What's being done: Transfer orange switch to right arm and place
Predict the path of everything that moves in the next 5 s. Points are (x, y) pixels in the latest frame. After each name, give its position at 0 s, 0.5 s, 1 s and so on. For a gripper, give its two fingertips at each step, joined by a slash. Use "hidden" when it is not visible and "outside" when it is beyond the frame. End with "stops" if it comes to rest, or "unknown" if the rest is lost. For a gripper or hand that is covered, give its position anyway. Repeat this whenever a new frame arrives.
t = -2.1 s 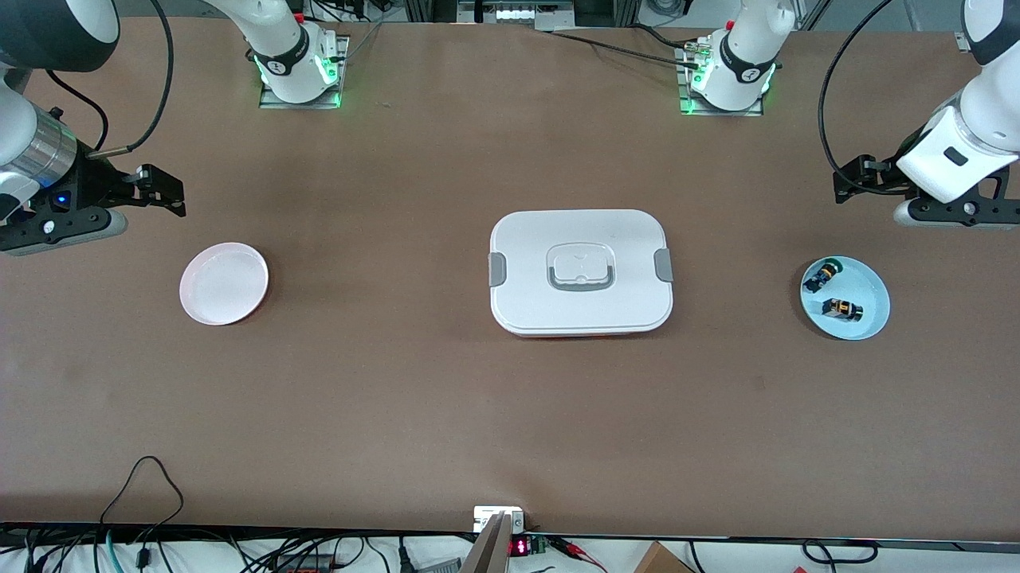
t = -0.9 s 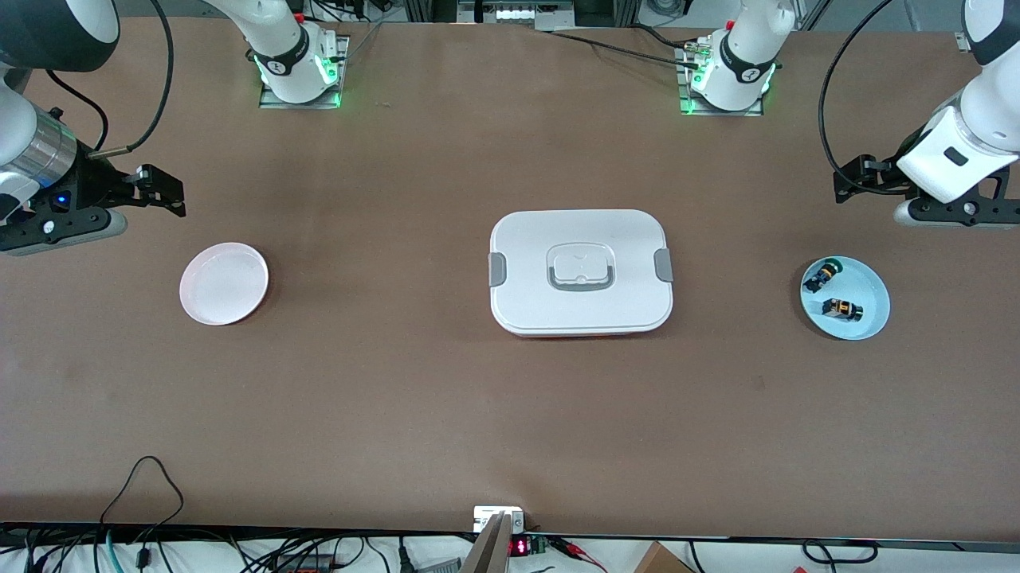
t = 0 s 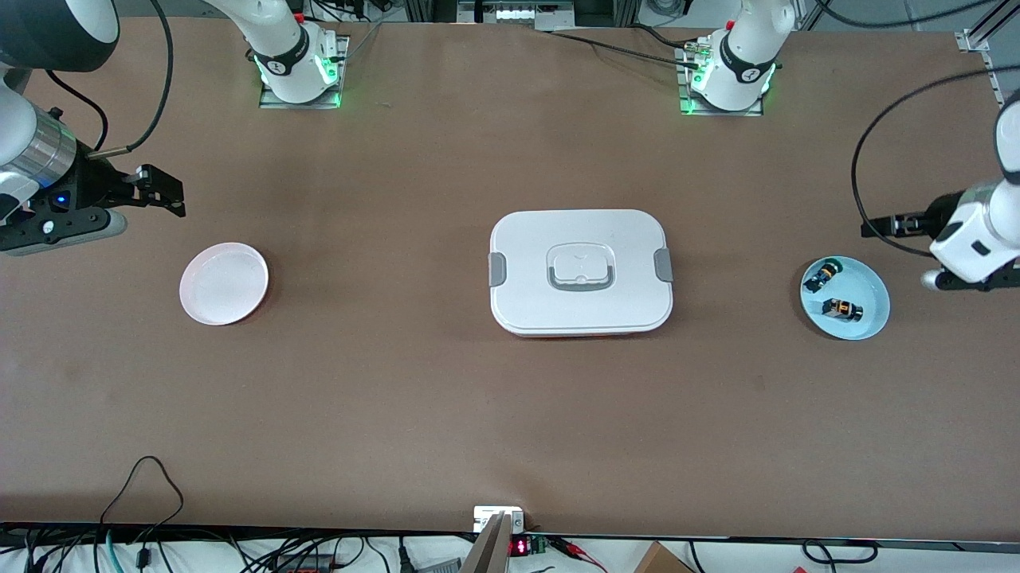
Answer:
orange and black switch: (843, 309) (843, 309) (843, 309) (843, 309) (843, 309) (843, 309) (843, 305) (836, 289) (799, 287) (704, 288) (613, 286)
robot's left gripper: (864, 232)/(919, 228) (858, 289)/(906, 292) (834, 314)/(879, 321) (824, 306)/(867, 315) (822, 303)/(863, 316) (827, 305)/(868, 319) (826, 308)/(857, 317) (829, 287)/(859, 298) (783, 281)/(807, 302) (693, 264)/(702, 296) (599, 264)/(602, 307)
robot's right gripper: (117, 226)/(180, 213) (117, 226)/(180, 213) (117, 226)/(179, 213) (117, 226)/(179, 213) (116, 226)/(179, 213) (116, 226)/(179, 213) (116, 226)/(179, 213) (116, 226)/(178, 213) (116, 226)/(178, 213) (115, 231)/(178, 218) (130, 242)/(188, 228)

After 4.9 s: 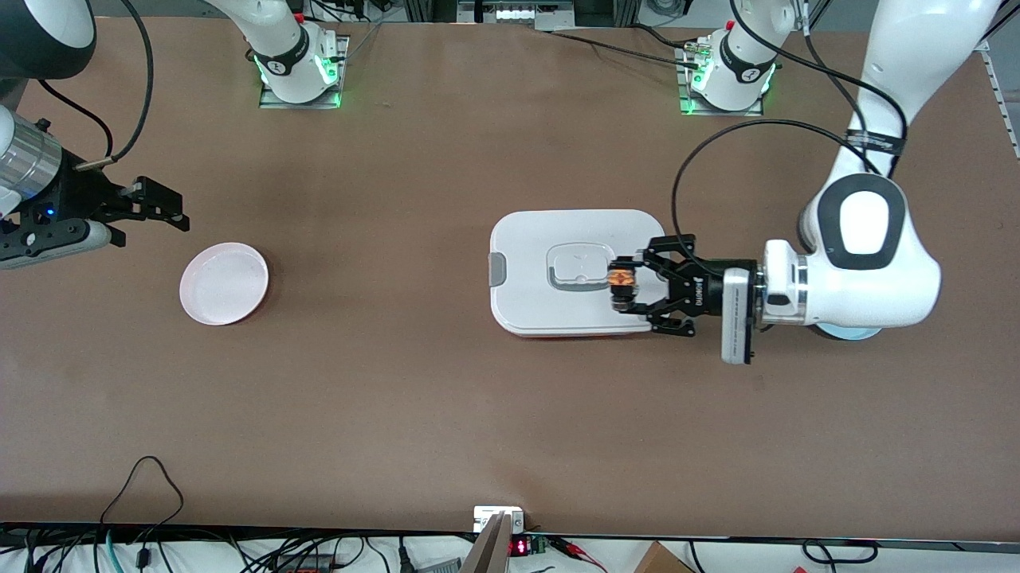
orange and black switch: (622, 286) (564, 284) (526, 275) (505, 260) (492, 243) stops
robot's left gripper: (612, 265)/(615, 307) (543, 258)/(545, 306) (527, 262)/(531, 311) (507, 246)/(509, 293) (487, 220)/(487, 268) (488, 218)/(487, 265) (490, 220)/(490, 268) stops
robot's right gripper: (127, 241)/(185, 227) (212, 234)/(255, 210) (314, 234)/(333, 213) (407, 245)/(411, 232) (464, 247)/(467, 241) (470, 244)/(469, 242) (490, 240)/(492, 239) (497, 238)/(500, 237) stops

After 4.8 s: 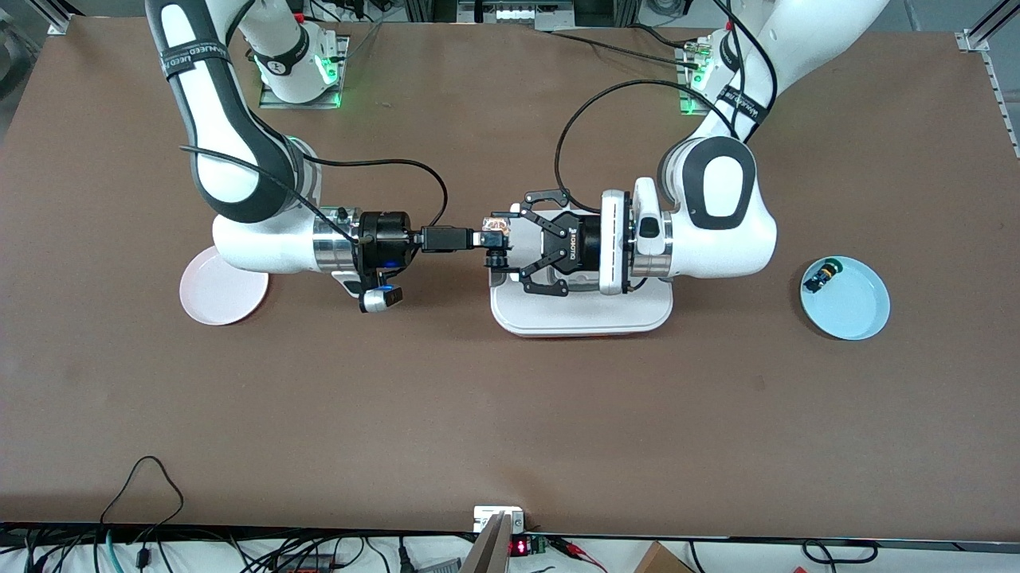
orange and black switch: (496, 244) (491, 247) (428, 249) (363, 251) (290, 259) (212, 279) (219, 284) (230, 283) stops
robot's left gripper: (491, 220)/(491, 268) (504, 213)/(504, 278) (573, 194)/(567, 257) (641, 170)/(656, 218) (752, 218)/(805, 239) (840, 211)/(905, 208) (847, 210)/(910, 211) (839, 206)/(902, 208) stops
robot's right gripper: (504, 238)/(504, 238) (499, 242)/(499, 242) (466, 246)/(465, 246) (396, 249)/(398, 246) (290, 257)/(299, 250) (202, 284)/(217, 276) (212, 296)/(227, 290) (220, 288)/(234, 283) (220, 289)/(236, 283) (196, 298)/(236, 283) (159, 288)/(201, 263)

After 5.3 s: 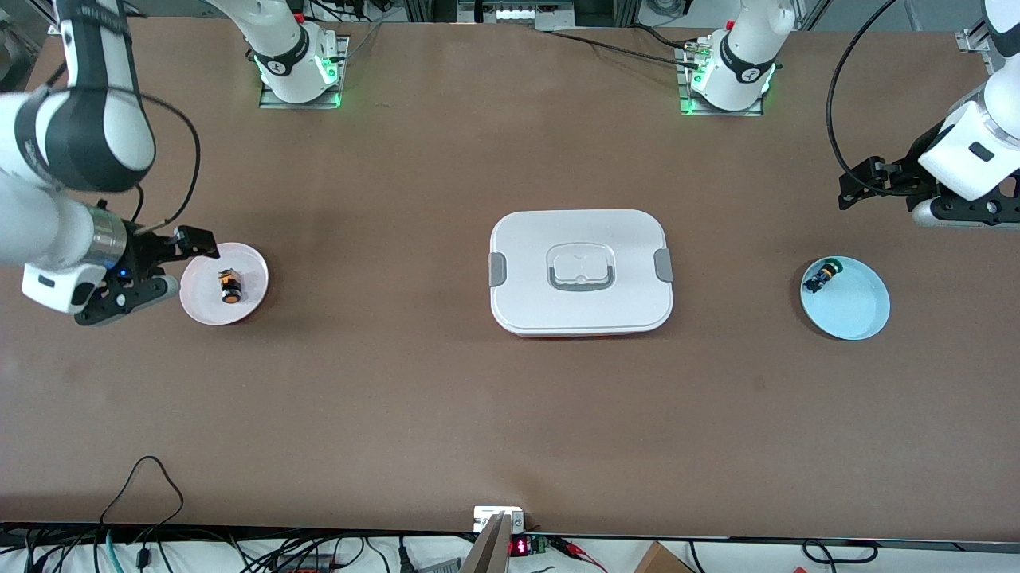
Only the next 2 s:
robot's right gripper: (164, 272)/(214, 253) (123, 185)/(184, 170) (116, 170)/(177, 156) (113, 183)/(175, 169) unknown

